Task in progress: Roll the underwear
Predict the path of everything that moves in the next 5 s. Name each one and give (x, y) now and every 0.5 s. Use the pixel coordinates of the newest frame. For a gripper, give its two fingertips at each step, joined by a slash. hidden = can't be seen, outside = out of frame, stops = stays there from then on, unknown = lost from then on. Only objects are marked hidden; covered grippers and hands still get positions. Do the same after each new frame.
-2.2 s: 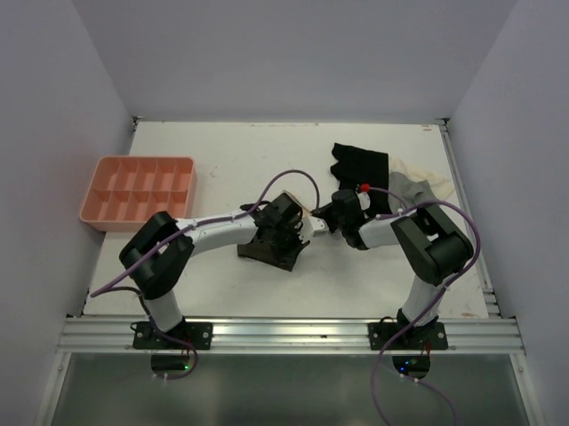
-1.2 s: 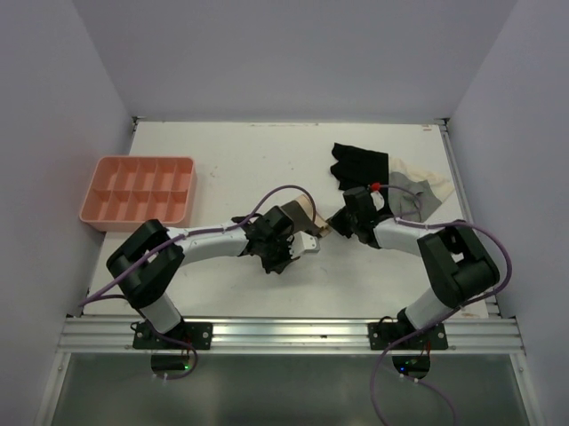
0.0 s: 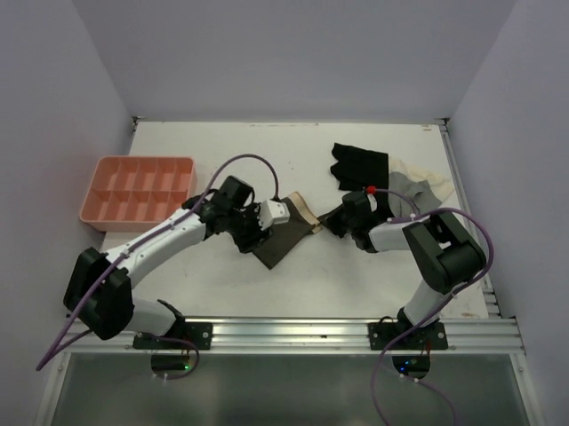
dark olive underwear with beige waistband: (280, 229) (280, 229) (282, 230) (282, 230) (277, 226) (268, 220) (268, 220) (267, 222) (264, 221) (260, 218) (260, 218)
robot's left gripper: (257, 236)/(261, 249) (245, 232)/(249, 236) (251, 217)/(255, 227) (260, 234)/(262, 240) (254, 233)/(253, 237) (255, 178)/(258, 191) (256, 222)/(264, 231) (259, 222)/(263, 233) (256, 217)/(253, 232) (263, 237)/(259, 249) (267, 243)/(263, 252)
robot's right gripper: (320, 219)/(321, 219) (323, 223)/(323, 223) (330, 229)/(336, 234) (327, 219)/(328, 219) (339, 208)/(340, 209) (347, 206)/(349, 207) (343, 212)/(345, 212) (344, 211)/(346, 212) (333, 221)/(336, 222) (302, 222)/(312, 224) (298, 220)/(306, 221)

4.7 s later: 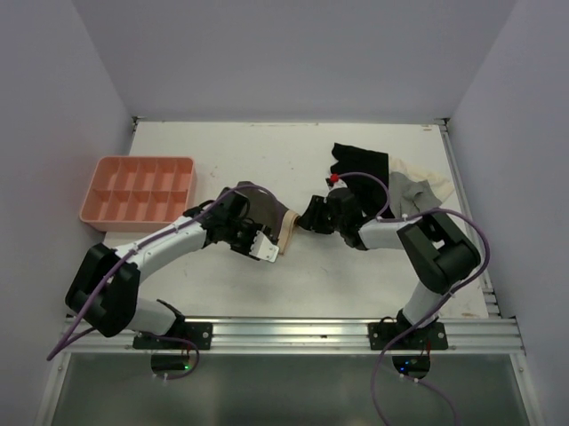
robot's left gripper: (264, 238)/(260, 249) (267, 248)/(264, 255) (270, 248)/(268, 252) (276, 246)/(273, 251) (279, 245)/(276, 250) (283, 243)/(280, 248) (284, 243)/(280, 249) (284, 245)/(280, 250) (282, 246)/(282, 246) (276, 245)/(276, 245) (274, 250)/(274, 250)

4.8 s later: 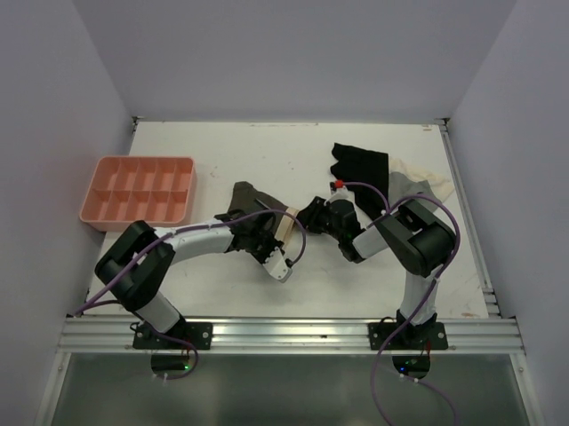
dark olive underwear with beige waistband: (259, 217) (262, 217) (267, 217) (274, 218) (275, 219) (274, 220) (272, 221) stops
robot's left gripper: (275, 249)/(275, 249) (275, 250)/(275, 250) (276, 251)/(276, 251) (277, 253)/(277, 253) (278, 253)/(278, 253) (278, 253)/(277, 254) (268, 221)/(268, 226) (273, 189)/(273, 189) (266, 186)/(274, 201) (271, 179)/(271, 179) (279, 194)/(279, 194)
robot's right gripper: (293, 215)/(300, 217) (302, 216)/(304, 216) (312, 221)/(312, 221) (328, 219)/(331, 220) (301, 204)/(303, 205) (301, 219)/(302, 220) (294, 214)/(295, 214) (292, 205)/(300, 207) (312, 225)/(323, 227) (299, 214)/(303, 216) (297, 225)/(300, 227)

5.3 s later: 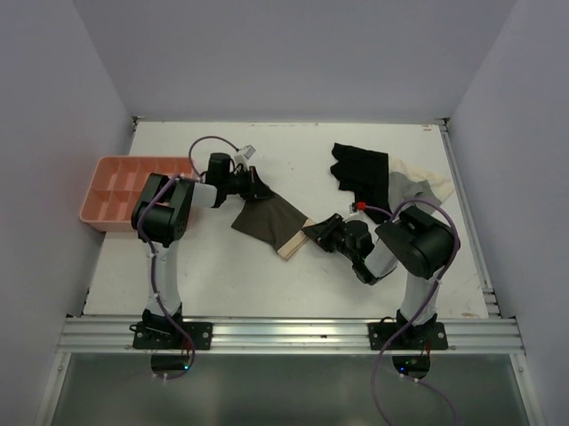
dark olive underwear with beige waistband: (271, 223) (270, 222) (268, 220) (267, 219) (267, 222) (269, 233) (271, 237) stops
robot's left gripper: (272, 193)/(272, 193) (264, 182)/(269, 184) (240, 169)/(245, 174) (236, 220)/(241, 224) (232, 220)/(236, 223) (234, 215)/(243, 225) (262, 191)/(278, 202) (263, 204)/(275, 205) (265, 207)/(277, 208) stops
robot's right gripper: (303, 228)/(306, 230) (300, 224)/(302, 226) (280, 219)/(285, 220) (277, 243)/(282, 244) (277, 247)/(281, 248) (283, 258)/(292, 256) (284, 233)/(298, 239) (296, 233)/(303, 243) (314, 220)/(321, 228) (299, 210)/(302, 213) (290, 211)/(297, 220)

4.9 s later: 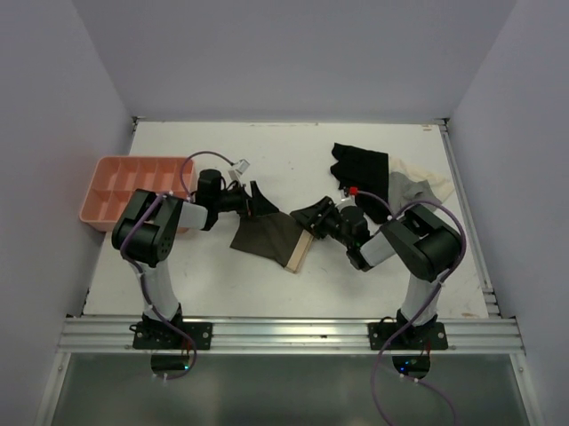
robot's left gripper: (266, 208)/(278, 209) (266, 210)/(278, 211) (267, 207)/(277, 209) (285, 213)/(291, 213) (292, 215)/(298, 211) (293, 215)/(301, 209) (291, 214)/(299, 206) (291, 214)/(300, 206) (291, 214)/(301, 206) (286, 195)/(296, 190) (276, 197)/(286, 190)
robot's right gripper: (291, 212)/(297, 219) (291, 211)/(300, 224) (294, 209)/(301, 224) (294, 209)/(301, 224) (294, 210)/(300, 224) (295, 210)/(300, 224) (299, 219)/(302, 226) (301, 226)/(302, 227) (303, 228)/(303, 228) stops

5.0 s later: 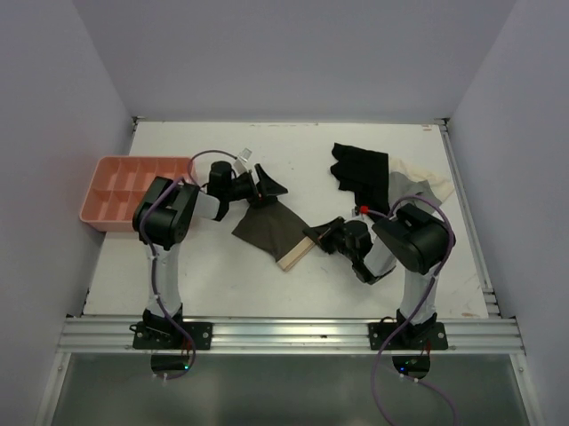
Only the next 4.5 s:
dark olive underwear with beige waistband: (272, 232) (273, 229) (274, 226) (271, 227) (267, 238) (267, 240) (270, 250) (271, 256) (271, 256) (267, 254)
robot's left gripper: (277, 197)/(286, 190) (269, 176)/(280, 183) (245, 210)/(250, 221) (245, 229)/(245, 235) (246, 230)/(244, 251) (248, 237)/(250, 250) (265, 192)/(271, 209) (239, 186)/(254, 203) (219, 175)/(233, 189) (206, 167)/(220, 178)
robot's right gripper: (305, 230)/(305, 230) (301, 219)/(302, 220) (300, 225)/(301, 225) (297, 221)/(298, 221) (294, 221)/(295, 221) (294, 236)/(294, 236) (278, 276)/(279, 276) (255, 217)/(259, 214) (264, 248)/(269, 231) (262, 265)/(265, 250)

